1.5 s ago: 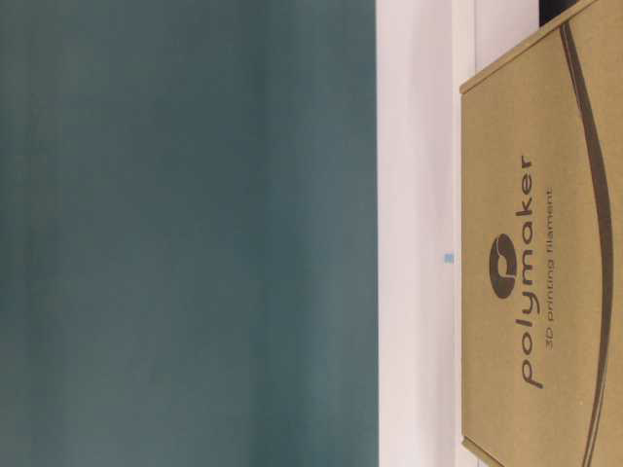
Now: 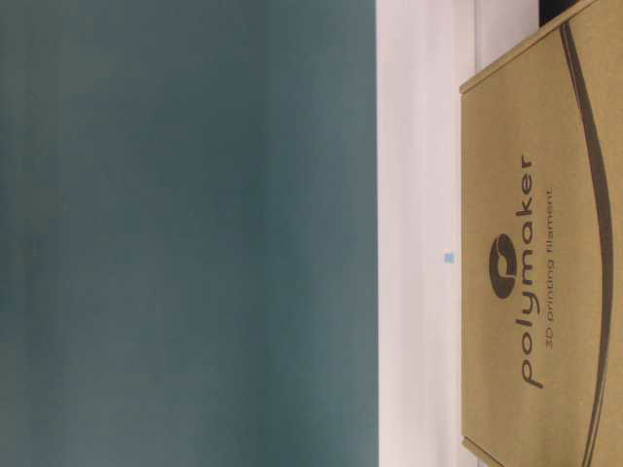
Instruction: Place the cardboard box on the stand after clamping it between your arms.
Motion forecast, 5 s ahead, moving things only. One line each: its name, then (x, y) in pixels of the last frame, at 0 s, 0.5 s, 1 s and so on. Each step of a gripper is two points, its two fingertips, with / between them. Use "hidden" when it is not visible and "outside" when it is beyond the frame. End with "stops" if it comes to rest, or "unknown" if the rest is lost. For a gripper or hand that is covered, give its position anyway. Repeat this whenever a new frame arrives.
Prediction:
brown Polymaker cardboard box: (582, 261) (582, 261) (582, 265) (545, 256) (464, 241) (417, 246) (376, 253) (365, 265) (357, 269) (361, 270) (385, 277)
left gripper: outside outside outside outside outside outside (357, 463)/(319, 433) (352, 442)/(320, 421) (354, 435)/(324, 419) (362, 436)/(331, 424) (370, 452)/(339, 442)
right gripper: outside (598, 10)/(553, 29) (599, 32)/(556, 47) (540, 29)/(498, 45) (429, 25)/(386, 45) (390, 41)/(349, 61) (359, 59)/(320, 79) (366, 86)/(327, 107) (372, 105)/(332, 122) (374, 108)/(337, 125) (372, 97)/(338, 111)

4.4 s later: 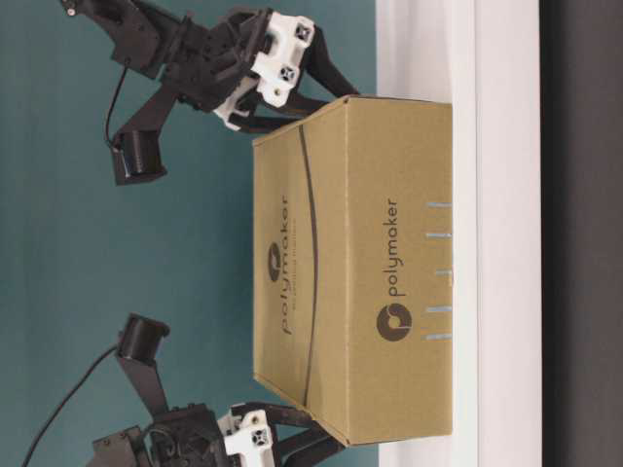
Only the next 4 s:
brown Polymaker cardboard box: (356, 269) (385, 277) stops
left gripper: (359, 434)/(329, 421) (376, 449)/(343, 438) (343, 465)/(321, 462) outside outside outside outside outside outside
right gripper: (374, 109)/(336, 126) (376, 103)/(341, 119) (353, 64)/(323, 72) outside outside outside outside outside outside

